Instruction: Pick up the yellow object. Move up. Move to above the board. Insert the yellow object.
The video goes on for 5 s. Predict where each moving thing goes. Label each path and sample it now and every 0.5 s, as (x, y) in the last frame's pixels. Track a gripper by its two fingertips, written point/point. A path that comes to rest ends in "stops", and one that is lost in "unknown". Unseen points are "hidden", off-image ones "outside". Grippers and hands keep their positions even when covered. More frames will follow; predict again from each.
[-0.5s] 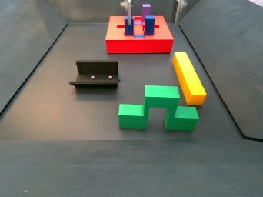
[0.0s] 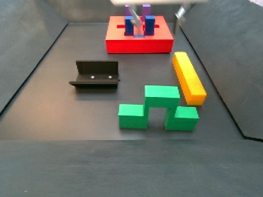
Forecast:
yellow rectangular bar: (189, 78) (189, 78) (189, 78) (189, 78) (190, 78) (191, 78) (192, 77) (192, 76) (192, 76) (200, 56) (228, 2)
gripper: (138, 35)/(172, 34) (162, 53)/(194, 54) (164, 62)/(193, 64) (177, 69)/(206, 72) (173, 75)/(201, 77) (180, 76)/(193, 77) (182, 75)/(195, 76) (181, 74)/(194, 75) (183, 75)/(195, 77) (188, 54)/(203, 55) outside

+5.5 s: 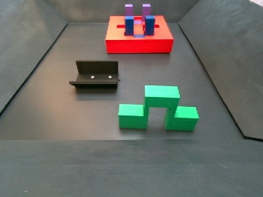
yellow rectangular bar: hidden hidden hidden hidden hidden (141, 8) (141, 12) (140, 15) (139, 21) (138, 23) (138, 23)
gripper: outside outside outside outside outside (135, 8)/(145, 8) (133, 6)/(143, 6) (132, 13)/(142, 12) (133, 21)/(143, 21) (133, 24)/(142, 24) (132, 25)/(142, 24)

